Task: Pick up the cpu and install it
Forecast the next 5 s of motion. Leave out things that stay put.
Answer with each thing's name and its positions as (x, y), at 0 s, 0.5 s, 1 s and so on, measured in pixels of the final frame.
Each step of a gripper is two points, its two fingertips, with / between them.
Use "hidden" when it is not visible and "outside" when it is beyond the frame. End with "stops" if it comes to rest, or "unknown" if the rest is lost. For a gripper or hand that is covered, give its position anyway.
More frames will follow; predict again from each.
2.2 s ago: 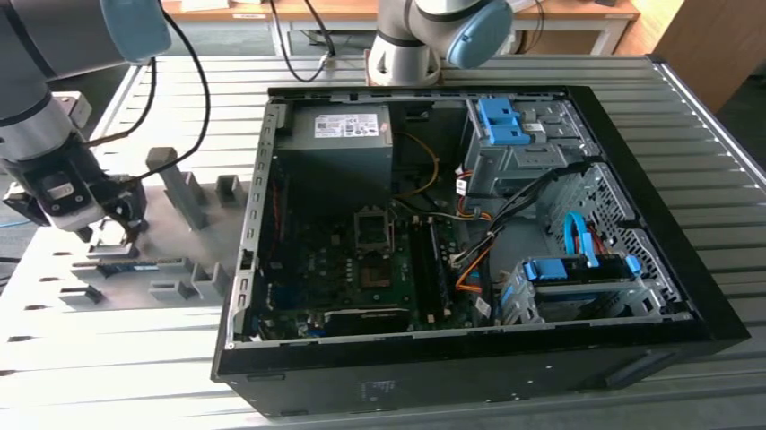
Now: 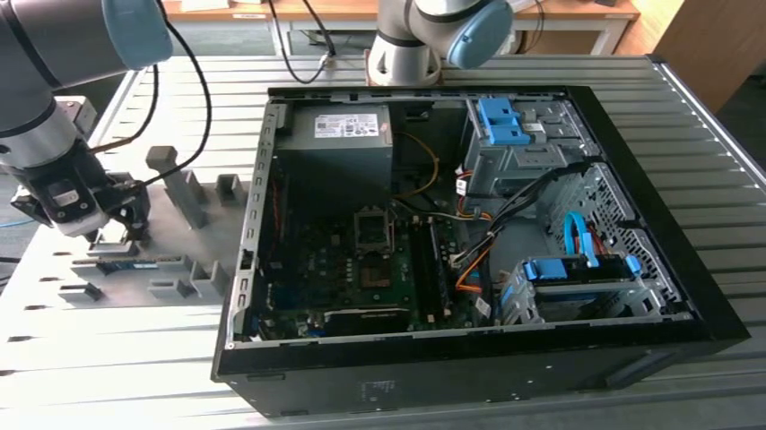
square silver CPU chip: (113, 234) (113, 234) (113, 234) (113, 234) (113, 234) (113, 234) (113, 234) (110, 231) (107, 226) (104, 222) (101, 218)
gripper: (139, 236)/(98, 239) (139, 237)/(98, 240) (139, 237)/(97, 240) (139, 237)/(97, 240) (137, 237)/(99, 240) (133, 238)/(105, 240) (134, 238)/(105, 240) (134, 238)/(105, 240) (134, 238)/(105, 240) (129, 232)/(99, 234) (124, 226)/(94, 228)

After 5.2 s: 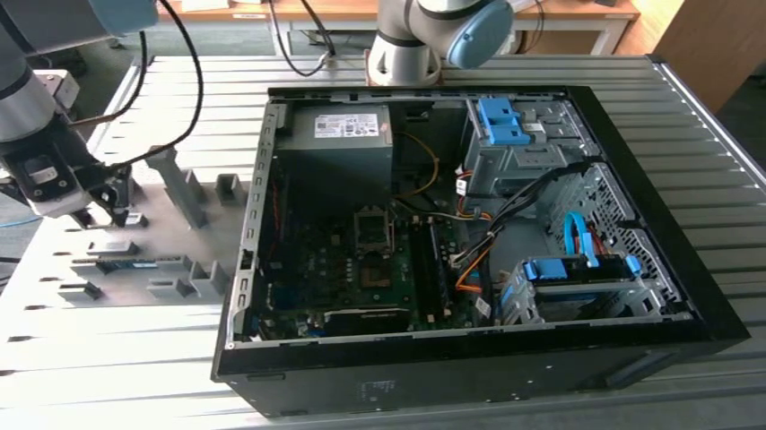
square silver CPU chip: (99, 216) (94, 210) (89, 204) (84, 200) (80, 197) (78, 193) (76, 189) (74, 186) (71, 182) (67, 178) (63, 174)
gripper: (122, 224)/(92, 225) (118, 219)/(87, 221) (114, 214)/(83, 216) (110, 209)/(78, 211) (107, 205)/(74, 207) (103, 201)/(70, 203) (101, 198)/(67, 200) (98, 195)/(64, 196) (94, 191)/(60, 192) (91, 187)/(56, 189) (87, 183)/(52, 185)

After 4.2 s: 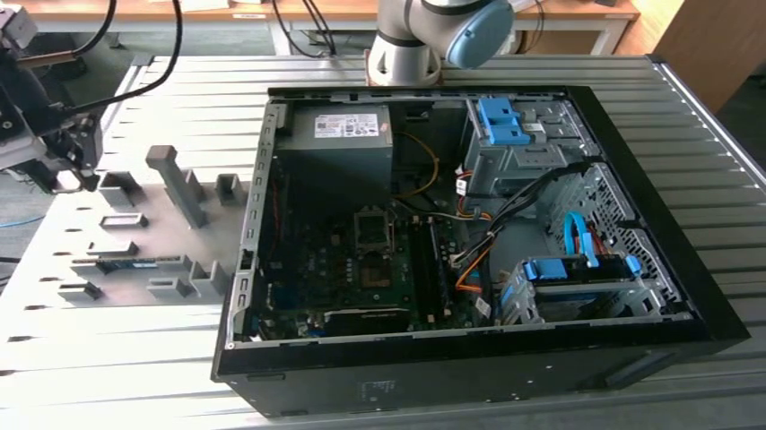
square silver CPU chip: (69, 180) (65, 176) (61, 172) (57, 168) (53, 164) (49, 159) (45, 154) (40, 149) (33, 143) (29, 139) hidden
gripper: (93, 189)/(58, 191) (90, 185)/(55, 187) (86, 181)/(51, 183) (83, 178)/(47, 179) (79, 173)/(43, 175) (76, 169)/(39, 171) (72, 165)/(35, 166) (68, 160)/(30, 162) (62, 154)/(24, 155) (55, 146)/(16, 147) (48, 137)/(7, 138)

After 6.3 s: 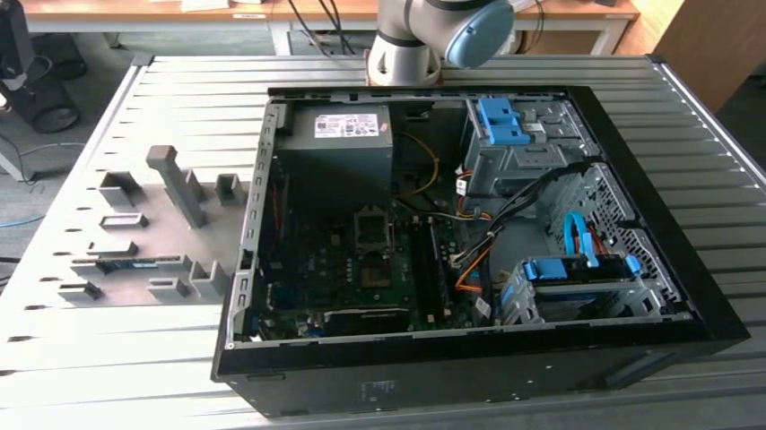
square silver CPU chip: hidden hidden hidden hidden hidden (13, 79) (33, 79) (58, 79) (83, 78) (107, 78) (132, 78)
gripper: (26, 112)/outside (17, 101)/outside (11, 94)/outside (11, 94)/outside (20, 93)/outside (41, 93)/outside (64, 92)/(19, 93) (87, 92)/(43, 92) (111, 91)/(67, 92) (135, 91)/(91, 91) (158, 90)/(115, 90)

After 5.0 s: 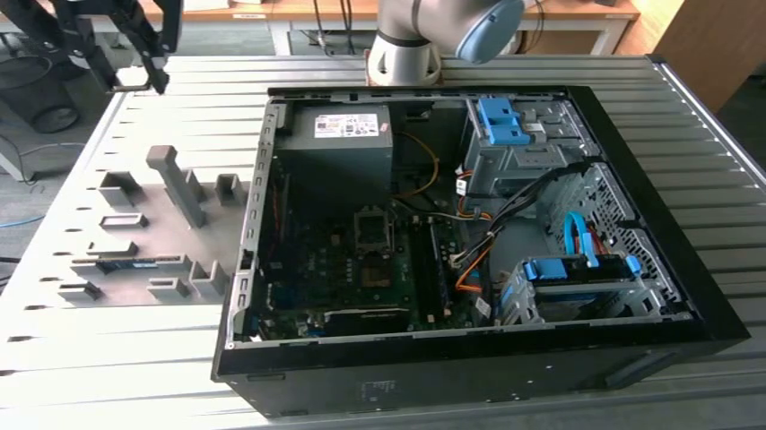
square silver CPU chip: (132, 78) (155, 78) (178, 78) (200, 78) (221, 77) (242, 77) (263, 76) (284, 76) (304, 75) (325, 75) (345, 75)
gripper: (158, 90)/(115, 90) (180, 89)/(137, 90) (202, 89)/(160, 89) (223, 88)/(182, 88) (244, 88)/(202, 88) (263, 87)/(223, 87) (283, 87)/(243, 87) (302, 87)/(262, 86) (323, 86)/(283, 86) (342, 86)/(303, 85) (362, 85)/(323, 85)

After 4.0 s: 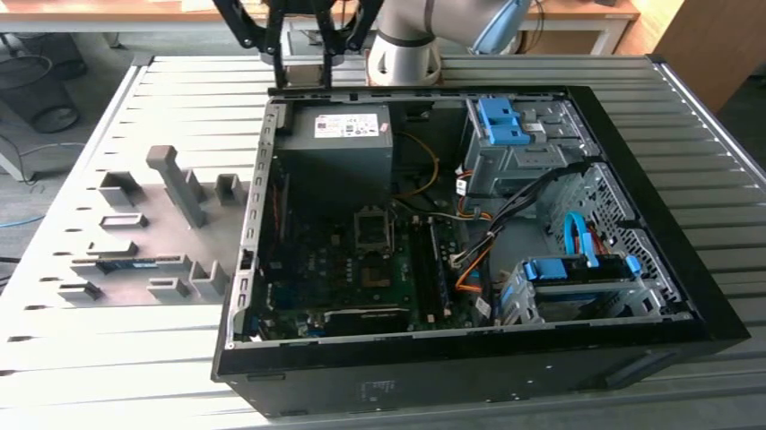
square silver CPU chip: (304, 75) (325, 75) (345, 75) (365, 74) (385, 74) (404, 74) (423, 74) (443, 73) (461, 73) (479, 73) (498, 73)
gripper: (323, 86)/(283, 86) (342, 86)/(303, 85) (362, 85)/(323, 85) (381, 85)/(343, 84) (401, 84)/(363, 84) (419, 84)/(382, 83) (437, 84)/(400, 83) (455, 83)/(419, 82) (473, 83)/(437, 82) (491, 82)/(455, 81) (508, 82)/(473, 81)

